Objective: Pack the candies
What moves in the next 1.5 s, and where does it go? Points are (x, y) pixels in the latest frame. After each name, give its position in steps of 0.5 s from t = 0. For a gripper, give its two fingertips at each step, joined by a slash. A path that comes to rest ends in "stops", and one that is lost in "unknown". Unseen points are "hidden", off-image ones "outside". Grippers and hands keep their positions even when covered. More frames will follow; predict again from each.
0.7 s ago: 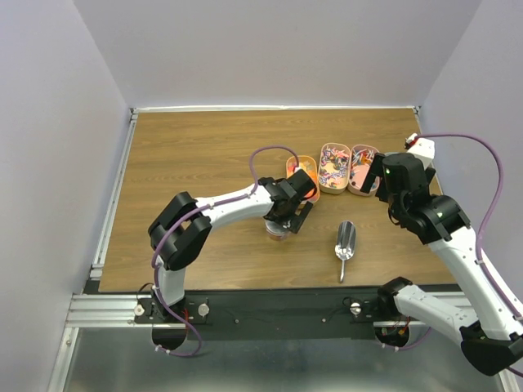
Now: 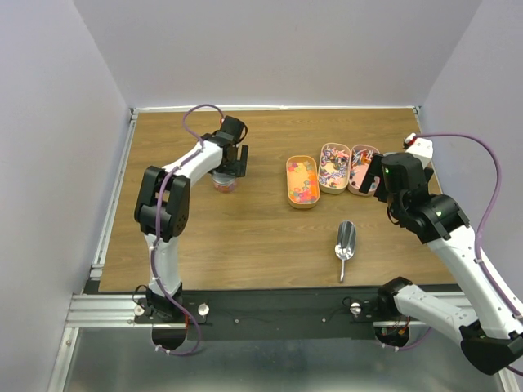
robot's left gripper: (213, 172)/(236, 175) (212, 164)/(236, 167) (189, 139)/(219, 137) (95, 169)/(127, 154)
robot's right gripper: (369, 178)/(401, 187) (369, 178)/(400, 187) (378, 176)/(410, 186) (420, 170)/(454, 185)

